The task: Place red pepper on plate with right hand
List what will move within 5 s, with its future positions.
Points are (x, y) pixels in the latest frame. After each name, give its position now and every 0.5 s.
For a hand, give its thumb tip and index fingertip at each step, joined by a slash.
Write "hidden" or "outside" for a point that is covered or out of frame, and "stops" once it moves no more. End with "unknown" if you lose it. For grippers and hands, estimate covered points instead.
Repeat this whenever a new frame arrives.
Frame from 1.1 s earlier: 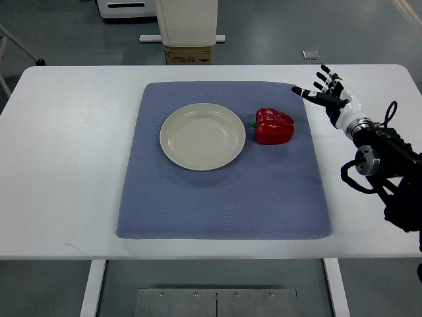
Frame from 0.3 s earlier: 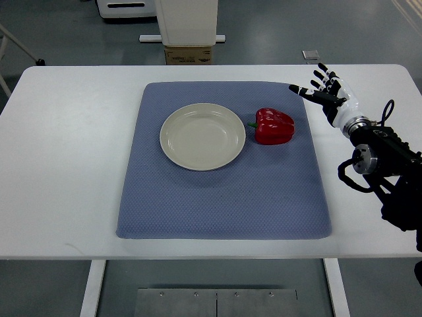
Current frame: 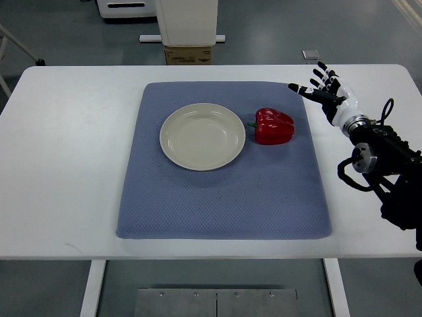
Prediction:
black and white robot hand: (289, 85)/(318, 63) (289, 79)/(318, 58) (288, 77)/(317, 57) (284, 77)/(311, 52) (280, 78)/(305, 47) (275, 88)/(293, 50) (269, 113)/(269, 67) (265, 135)/(251, 82) (270, 142)/(255, 91) (267, 145)/(252, 99) (268, 143)/(252, 105)

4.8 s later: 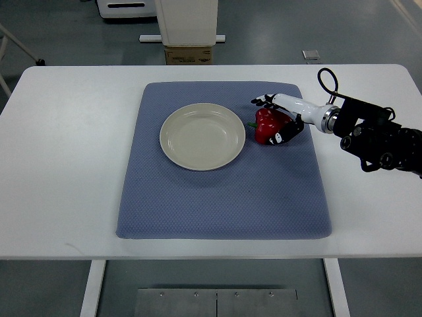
red bell pepper: (274, 126) (275, 126) (275, 122) (263, 99) (225, 101) (201, 108) (202, 123) (206, 124) (208, 124) (206, 128) (206, 129)
black and white robot hand: (268, 143)/(251, 102) (269, 143)/(253, 109) (268, 138)/(255, 106) (255, 116)/(244, 82) (217, 119)/(205, 84) (194, 126)/(181, 91) (195, 140)/(183, 105) (198, 141)/(189, 107) (201, 144)/(192, 88) (204, 119)/(203, 62) (243, 93)/(264, 49)

